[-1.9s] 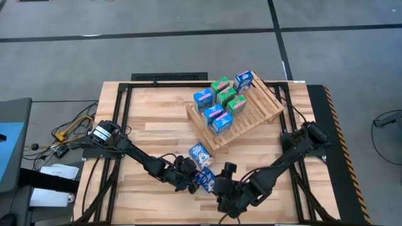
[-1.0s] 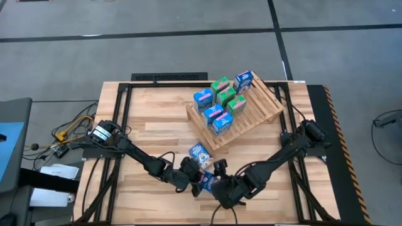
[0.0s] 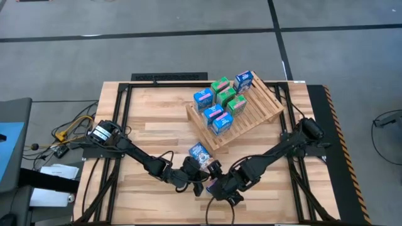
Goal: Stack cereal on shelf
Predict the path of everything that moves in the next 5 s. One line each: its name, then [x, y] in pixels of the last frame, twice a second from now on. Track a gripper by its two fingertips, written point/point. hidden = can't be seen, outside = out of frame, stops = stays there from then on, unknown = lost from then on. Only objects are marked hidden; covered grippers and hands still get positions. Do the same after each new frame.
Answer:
dark blue cereal box: [214, 186] [214, 186] [214, 186] [214, 186] [215, 186] [237, 166] [254, 146] [254, 127] [253, 108] [252, 96] [251, 94]
robot's left gripper: [210, 175]/[210, 175] [210, 174]/[210, 174] [209, 173]/[209, 173] [209, 172]/[209, 173] [209, 172]/[209, 173] [209, 174]/[209, 174] [210, 181]/[210, 182] [213, 167]/[213, 168] [213, 149]/[214, 150] [213, 148]/[213, 149] [213, 145]/[214, 145]
robot's right gripper: [218, 192]/[210, 180] [218, 191]/[210, 179] [219, 192]/[211, 181] [219, 191]/[212, 181] [219, 189]/[215, 183] [237, 184]/[233, 177] [263, 144]/[261, 137] [267, 117]/[265, 111] [260, 103]/[258, 97] [254, 101]/[251, 95] [253, 100]/[250, 91]

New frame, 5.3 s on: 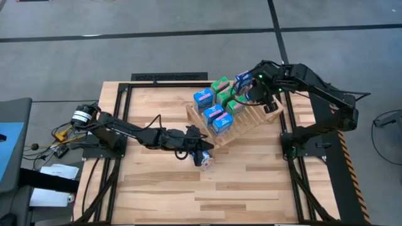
dark blue cereal box: [202, 157] [202, 157] [202, 157] [202, 156] [202, 157] [202, 161] [195, 173] [188, 181] [190, 179] [191, 178] hidden
robot's left gripper: [213, 146]/[214, 146] [213, 146]/[214, 146] [211, 150]/[211, 151] [196, 155]/[196, 155] [196, 159]/[196, 159] [201, 164]/[201, 164] [193, 176]/[193, 176] [182, 186]/[182, 186] [183, 186]/[183, 186] [166, 190]/[167, 191] [161, 191]/[164, 196]
robot's right gripper: [254, 99]/[251, 90] [253, 96]/[250, 85] [253, 92]/[251, 80] [254, 92]/[254, 79] [255, 101]/[255, 88] [257, 110]/[256, 97] [252, 128]/[250, 115] [233, 158]/[228, 146] [207, 172]/[206, 160] [192, 184]/[193, 172] [187, 184]/[190, 173]

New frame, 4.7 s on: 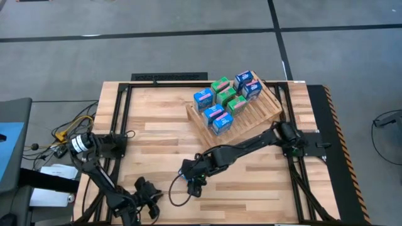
robot's left gripper: [163, 192]/[164, 195] [161, 191]/[164, 196] [162, 189]/[165, 194] [162, 190]/[165, 194] [161, 189]/[164, 193] [160, 187]/[163, 191] [158, 189]/[160, 193] [155, 190]/[158, 195] [155, 191]/[158, 195] [156, 189]/[159, 194] [157, 184]/[160, 188]
robot's right gripper: [188, 186]/[191, 175] [186, 184]/[190, 172] [186, 173]/[190, 162] [185, 171]/[190, 161] [189, 170]/[195, 159] [195, 170]/[203, 161] [191, 169]/[200, 161] [191, 177]/[200, 170] [194, 194]/[201, 183] stops

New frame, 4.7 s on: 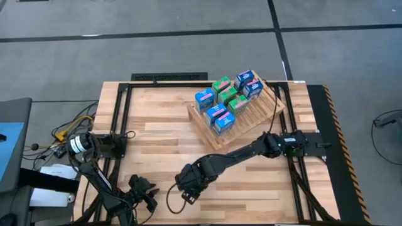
dark blue cereal box: hidden hidden [197, 181] [197, 181] [197, 181] [197, 182] [198, 183] [199, 183] [204, 170] [215, 137] [246, 107]
robot's right gripper: [193, 196]/[201, 186] [197, 185]/[206, 176] [193, 178]/[201, 169] [189, 176]/[200, 165] [187, 175]/[199, 166] [187, 178]/[199, 169] [188, 179]/[197, 172] [190, 180]/[196, 175] [187, 179]/[192, 174] [192, 156]/[198, 149] [243, 107]/[249, 100]

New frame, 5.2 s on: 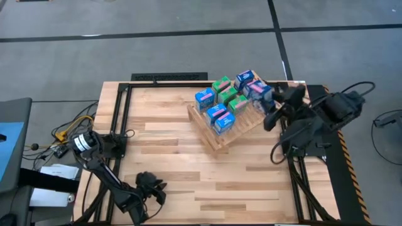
dark blue cereal box: [261, 97] [270, 107] [271, 106] [272, 105] [276, 102] [282, 99] [285, 97] [287, 97] [278, 99] [273, 99] [271, 99]
robot's left gripper: [163, 180]/[166, 183] [169, 177]/[173, 179] [173, 175]/[177, 177] [177, 171]/[181, 173] [179, 167]/[183, 168] [180, 163]/[184, 165] [181, 159]/[185, 160] [181, 157]/[186, 158] [182, 154]/[186, 155] stops
robot's right gripper: [258, 98]/[264, 92] [268, 106]/[273, 101] [278, 103]/[281, 98] [276, 106]/[276, 101] [280, 101]/[280, 95] [286, 99]/[285, 92] [289, 100]/[287, 93] [293, 98]/[291, 91] [281, 102]/[279, 95] [278, 101]/[276, 94] [277, 102]/[275, 95]

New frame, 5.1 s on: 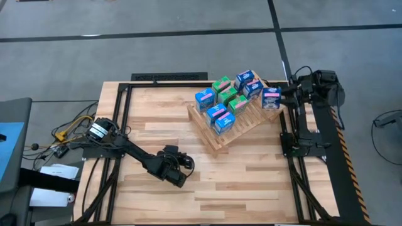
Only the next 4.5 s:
dark blue cereal box: [271, 99] [275, 97] [275, 104] [269, 111] [265, 115] [264, 116] [271, 107] [267, 104] stops
robot's left gripper: [182, 152]/[187, 153] [182, 152]/[187, 153] [182, 154]/[186, 156] [182, 155]/[187, 157] [183, 155]/[188, 157] [184, 155]/[188, 158] [185, 159]/[190, 161] stops
robot's right gripper: [276, 101]/[275, 94] [279, 99]/[279, 93] [276, 107]/[278, 102] [272, 112]/[274, 107] [272, 113]/[274, 108] [261, 122]/[263, 116] [278, 109]/[279, 103] [267, 108]/[270, 102] [264, 108]/[268, 103] [264, 108]/[270, 100]

